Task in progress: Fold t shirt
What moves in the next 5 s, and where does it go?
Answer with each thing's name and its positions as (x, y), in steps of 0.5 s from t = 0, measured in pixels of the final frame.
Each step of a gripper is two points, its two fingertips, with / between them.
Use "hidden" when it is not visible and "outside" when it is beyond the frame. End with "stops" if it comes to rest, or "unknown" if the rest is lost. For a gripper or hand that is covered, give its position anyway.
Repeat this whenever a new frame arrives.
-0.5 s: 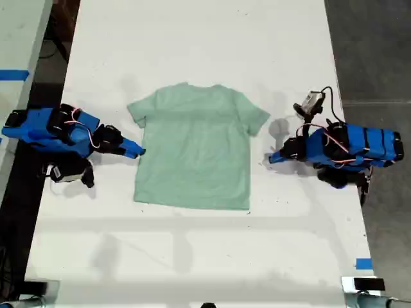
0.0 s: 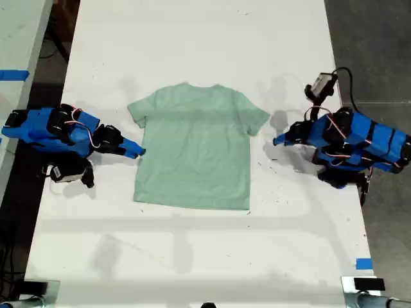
robot's right gripper: (283, 142)/(290, 143) (273, 113)/(282, 115) (267, 115)/(270, 115) (227, 119)/(229, 119) (207, 141)/(213, 139) (243, 132)/(245, 132) (262, 150)/(263, 150) stops

